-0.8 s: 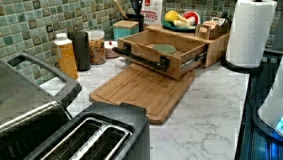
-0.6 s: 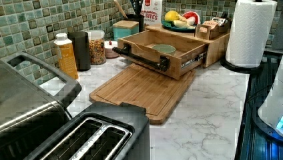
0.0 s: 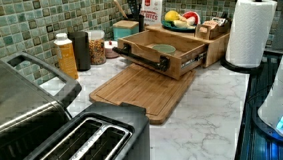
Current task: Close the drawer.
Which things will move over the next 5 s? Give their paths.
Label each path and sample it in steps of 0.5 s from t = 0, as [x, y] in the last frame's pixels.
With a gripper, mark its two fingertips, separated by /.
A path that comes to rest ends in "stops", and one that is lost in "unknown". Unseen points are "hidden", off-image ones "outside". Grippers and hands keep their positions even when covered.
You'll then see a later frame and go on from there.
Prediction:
wooden drawer with black handle: [161, 53] [161, 53] [161, 53] [161, 53] [161, 53] [161, 53] [162, 53] [164, 51] [170, 49] [182, 44] [185, 42]
small green bowl: [164, 51] [164, 51] [164, 51] [164, 51] [164, 51] [164, 51] [164, 50] [167, 49] [173, 47] hidden hidden
black robot gripper: [134, 15]/[137, 15] [128, 27]/[131, 27] [123, 41]/[126, 41] [123, 56]/[125, 56] [126, 63]/[129, 63] [130, 66]/[133, 66] [133, 66]/[136, 66] [136, 65]/[139, 64] [143, 61]/[146, 61] [158, 54]/[160, 54] [164, 51]/[166, 51]

